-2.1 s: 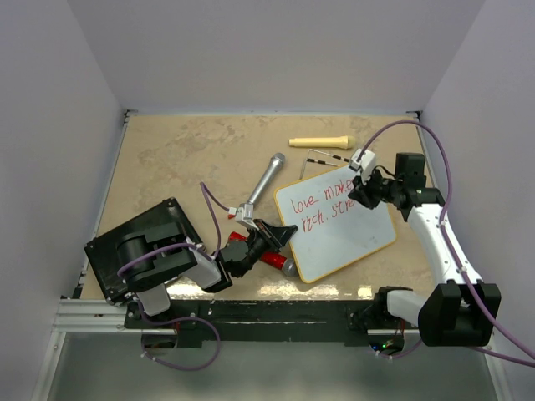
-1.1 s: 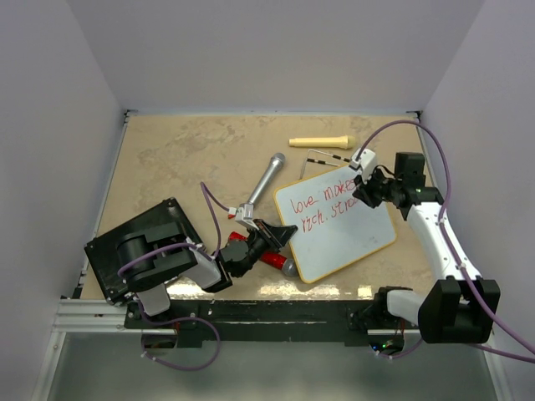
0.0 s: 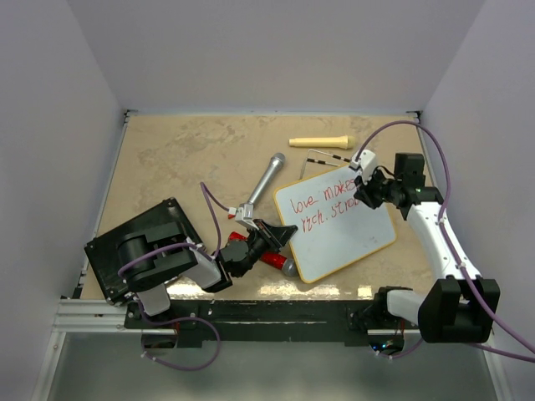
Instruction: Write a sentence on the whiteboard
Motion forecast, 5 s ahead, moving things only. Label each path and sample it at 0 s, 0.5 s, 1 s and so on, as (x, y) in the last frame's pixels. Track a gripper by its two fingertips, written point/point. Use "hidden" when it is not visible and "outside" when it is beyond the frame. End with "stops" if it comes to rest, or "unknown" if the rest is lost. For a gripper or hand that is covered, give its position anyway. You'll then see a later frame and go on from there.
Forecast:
robot's right gripper: (355, 195)/(357, 193) (360, 187)/(362, 185) (361, 185)/(364, 183) (360, 185)/(362, 183) (358, 190)/(360, 188) (361, 191)/(363, 189) (362, 186)/(364, 184) (362, 198)/(363, 196) (358, 203)/(360, 201) (367, 191)/(369, 189) (351, 191)/(352, 188)

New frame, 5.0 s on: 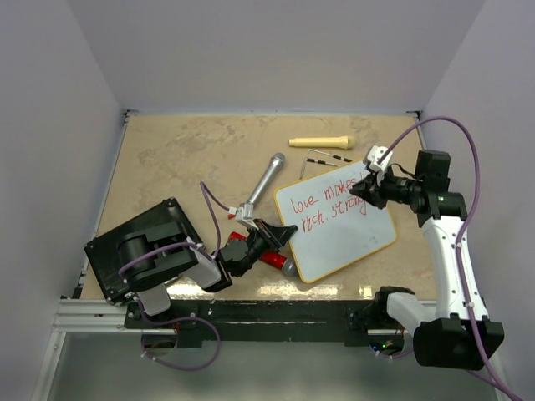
yellow-framed whiteboard: (336, 219) (336, 219) (336, 219) (336, 219) (336, 219) (336, 219) (335, 219) (334, 220) (333, 217) (332, 209) (331, 203)
red marker: (354, 192) (348, 202) (347, 206) (347, 206) (346, 206) (346, 206) (355, 201) (358, 202) (329, 218) (322, 222) (318, 224)
robot's left gripper: (295, 227)/(295, 227) (295, 226)/(296, 226) (295, 226)/(296, 226) (295, 226)/(296, 226) (295, 226)/(296, 226) (295, 226)/(295, 226) (294, 227)/(294, 227) (292, 227)/(293, 227) (290, 225)/(290, 225) (294, 215)/(294, 215) (295, 212)/(295, 211)
robot's right gripper: (352, 189)/(353, 187) (344, 201)/(345, 199) (343, 203)/(344, 201) (343, 204)/(344, 201) (343, 204)/(344, 201) (343, 204)/(344, 201) (346, 204)/(347, 201) (366, 195)/(368, 192) (316, 225)/(316, 222) (313, 230)/(313, 227) (314, 223)/(314, 220)

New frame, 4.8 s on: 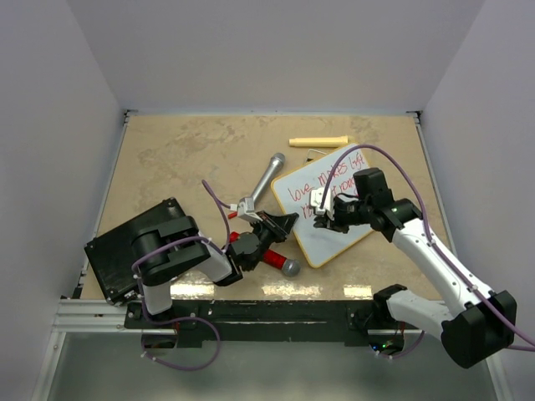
red marker: (318, 225) (317, 222) (314, 222) (315, 227) (317, 230) (318, 224) (321, 221) (324, 217) stops
robot's right gripper: (315, 224)/(315, 221) (314, 221)/(314, 218) (311, 221)/(311, 218) (312, 225)/(313, 222) (314, 230)/(315, 227) (315, 222)/(315, 219) (323, 213)/(323, 210) stops

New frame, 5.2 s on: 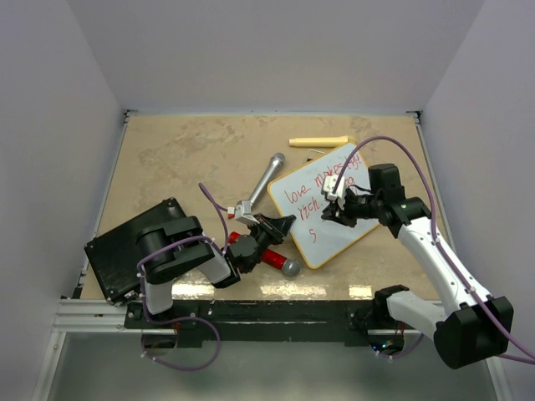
red marker: (325, 216) (325, 216) (325, 216) (325, 216) (323, 217) (319, 219) (318, 222) (319, 224) (320, 226) (321, 225) (323, 217)
robot's right gripper: (322, 215)/(323, 212) (322, 215)/(323, 212) (322, 214)/(323, 211) (323, 214)/(323, 211) (320, 216)/(321, 213) (314, 218)/(315, 215) (316, 220)/(316, 217) (316, 220)/(316, 217) (317, 227)/(317, 224) (319, 218)/(320, 215) (321, 216)/(321, 213)

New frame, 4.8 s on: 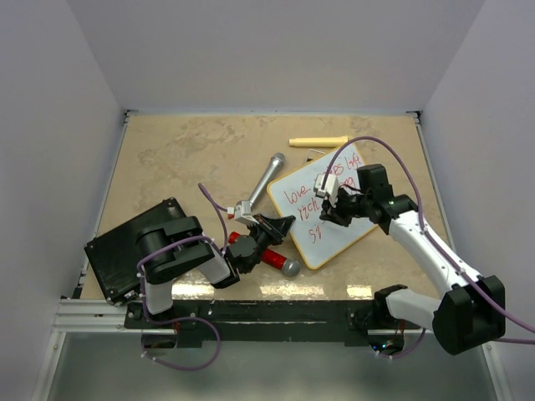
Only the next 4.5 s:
robot's right gripper: (321, 216)/(322, 213) (319, 216)/(320, 214) (321, 223)/(322, 220) (321, 216)/(322, 213) (323, 224)/(324, 221) (321, 226)/(321, 224) (326, 208)/(327, 206) stops

